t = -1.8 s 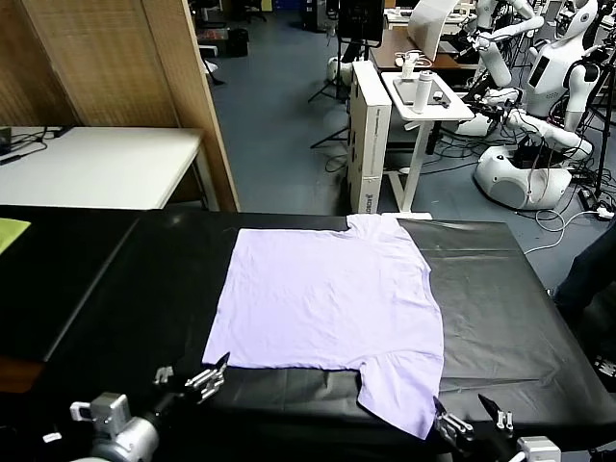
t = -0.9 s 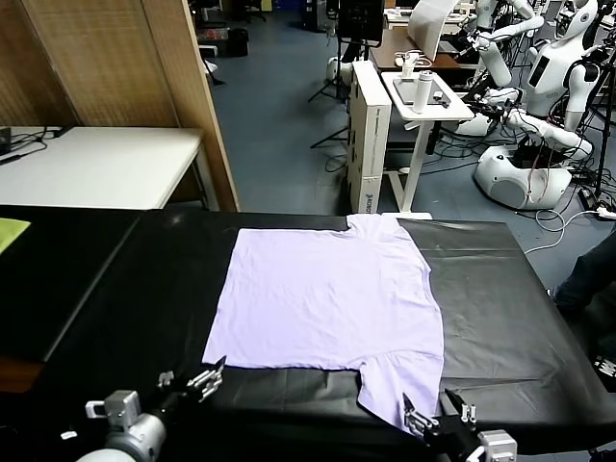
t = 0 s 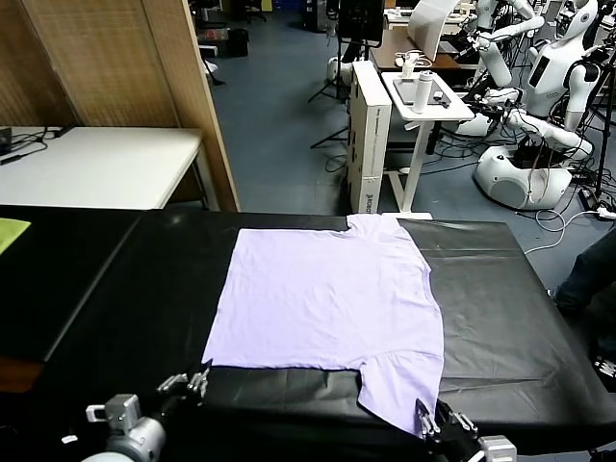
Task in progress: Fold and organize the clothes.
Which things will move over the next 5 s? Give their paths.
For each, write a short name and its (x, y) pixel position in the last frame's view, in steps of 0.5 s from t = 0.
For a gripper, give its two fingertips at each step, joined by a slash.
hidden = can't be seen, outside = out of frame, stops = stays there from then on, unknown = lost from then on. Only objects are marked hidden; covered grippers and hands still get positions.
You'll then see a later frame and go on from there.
lavender T-shirt: (337, 310) (334, 318) (333, 320) (333, 303) (333, 289) (333, 288) (332, 287) (332, 287) (332, 287) (327, 298) (322, 309)
robot's left gripper: (204, 360)/(219, 359) (205, 367)/(209, 367) (206, 361)/(209, 360) (212, 319)/(215, 319) (217, 308)/(221, 308) (223, 303)/(226, 303) (224, 293)/(228, 293) (202, 303)/(237, 304) (205, 322)/(240, 322) (214, 323)/(224, 323) (202, 341)/(206, 341)
robot's right gripper: (428, 393)/(424, 393) (440, 399)/(436, 399) (436, 345)/(432, 346) (436, 305)/(432, 305) (428, 291)/(425, 291) (424, 292)/(421, 292) (437, 291)/(416, 293) (453, 320)/(415, 327) (449, 335)/(418, 340) (434, 345)/(431, 346) (436, 366)/(432, 367)

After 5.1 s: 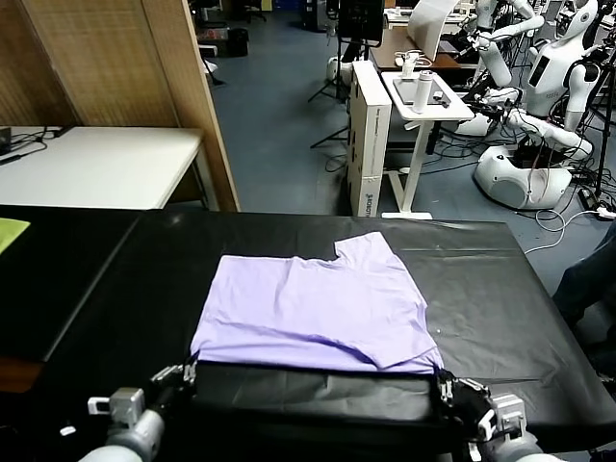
lavender T-shirt: (321, 311) (314, 319) (311, 324) (311, 324) (311, 324) (311, 324) (311, 324) (312, 324) (312, 323) (312, 322) (311, 329)
robot's left gripper: (200, 347)/(204, 347) (186, 366)/(197, 366) (160, 352)/(201, 346) (191, 301)/(225, 294) (211, 267)/(242, 263) (211, 267)/(240, 263) (207, 265)/(236, 261) (215, 268)/(228, 266) (220, 266)/(223, 266) (214, 264)/(218, 264) (203, 270)/(206, 269)
robot's right gripper: (434, 369)/(431, 370) (447, 374)/(416, 382) (448, 322)/(407, 331) (440, 261)/(406, 267) (415, 249)/(385, 255) (403, 246)/(374, 251) (398, 250)/(371, 255) (388, 252)/(379, 254) (384, 246)/(381, 246) (391, 246)/(389, 247) (399, 258)/(396, 259)

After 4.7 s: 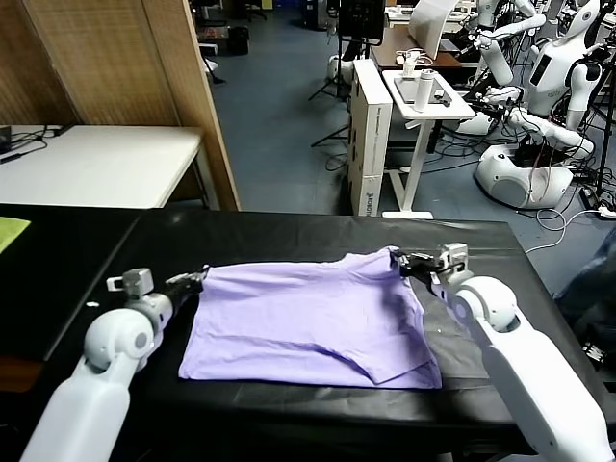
lavender T-shirt: (312, 322) (310, 333) (309, 342) (309, 343) (310, 345) (310, 346) (310, 346) (311, 344) (316, 337) stops
robot's left gripper: (210, 266)/(213, 266) (201, 275)/(205, 275) (199, 298)/(203, 298) (194, 316)/(198, 316) (195, 327)/(202, 326) (162, 317)/(198, 312) (183, 308)/(217, 302) (185, 312)/(218, 307) (203, 301)/(207, 301) (186, 294)/(212, 291) (181, 311)/(210, 306)
robot's right gripper: (395, 250)/(392, 251) (402, 276)/(399, 277) (405, 314)/(402, 315) (407, 324)/(404, 325) (409, 325)/(398, 329) (434, 298)/(399, 307) (433, 294)/(399, 298) (419, 299)/(402, 300) (414, 292)/(410, 292) (435, 283)/(401, 286) (456, 282)/(421, 285)

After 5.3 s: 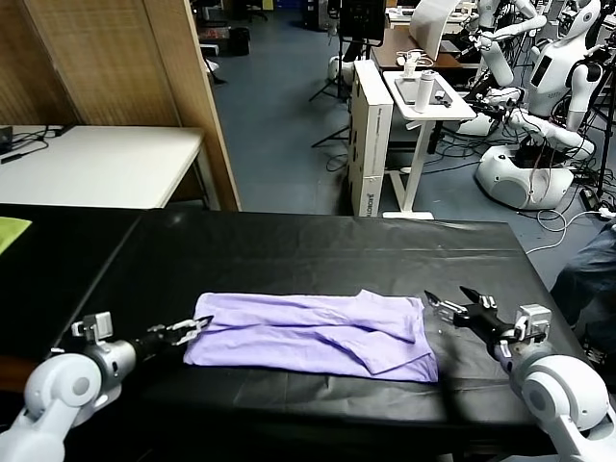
lavender T-shirt: (314, 334) (314, 334) (312, 334) (302, 332) (289, 329) (276, 327) (274, 326) (279, 326) (282, 327) stops
robot's left gripper: (188, 319)/(216, 314) (195, 324)/(222, 317) (208, 324)/(227, 319) (204, 318)/(207, 317) (137, 302)/(142, 302) (216, 299)/(219, 299) (277, 308)/(281, 307) (299, 307)/(302, 306) (311, 308)/(315, 307) (315, 311)/(322, 310) (289, 300)/(321, 293)
robot's right gripper: (461, 284)/(425, 287) (461, 284)/(425, 287) (460, 284)/(424, 287) (460, 283)/(424, 286) (454, 289)/(418, 292) (460, 297)/(423, 300) (456, 302)/(419, 306) (451, 305)/(414, 309) (450, 305)/(414, 310) (439, 301)/(404, 307) (406, 295)/(371, 308)

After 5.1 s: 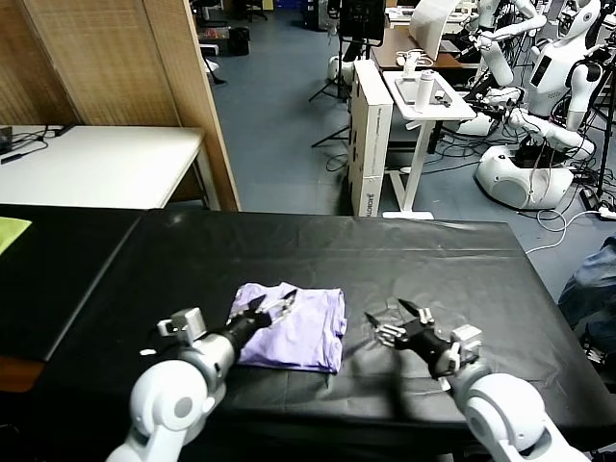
lavender T-shirt: (286, 327) (286, 327) (287, 328) (289, 328) (289, 328) (289, 328) (289, 328) (270, 323) (220, 314) (197, 310) (212, 310)
robot's left gripper: (276, 296)/(308, 290) (249, 300)/(282, 295) (240, 299)/(272, 294) (225, 297)/(257, 293) (227, 311)/(256, 302) (233, 316)/(257, 304) (242, 318)/(253, 309) (234, 305)/(237, 304) (172, 287)/(177, 286) (135, 265)/(141, 265) (244, 290)/(249, 289)
robot's right gripper: (395, 297)/(361, 311) (353, 320)/(321, 335) (341, 331)/(337, 333) (363, 318)/(331, 329) (371, 307)/(337, 318) (376, 304)/(341, 315) (377, 304)/(343, 315) (379, 304)/(345, 314) (380, 306)/(346, 315) stops

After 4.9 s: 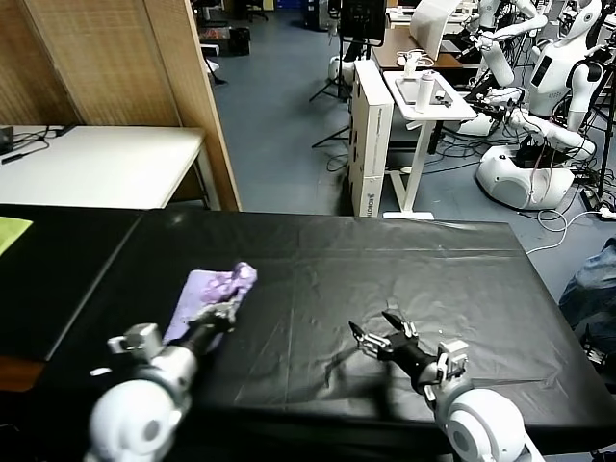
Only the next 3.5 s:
lavender T-shirt: (203, 308) (249, 318) (253, 320) (259, 320) (286, 321) (298, 321) (303, 320) (303, 320)
robot's left gripper: (224, 288)/(229, 287) (292, 296)/(298, 294) (263, 283)/(296, 277) (229, 273)/(264, 268) (212, 273)/(248, 268) (201, 276)/(238, 272) (187, 289)/(226, 292) (177, 329)/(218, 332)
robot's right gripper: (383, 309)/(348, 318) (379, 306)/(345, 315) (343, 312)/(312, 315) (311, 315)/(297, 316) (341, 315)/(338, 316) (378, 293)/(351, 301) (429, 274)/(389, 287) (452, 326)/(408, 335)

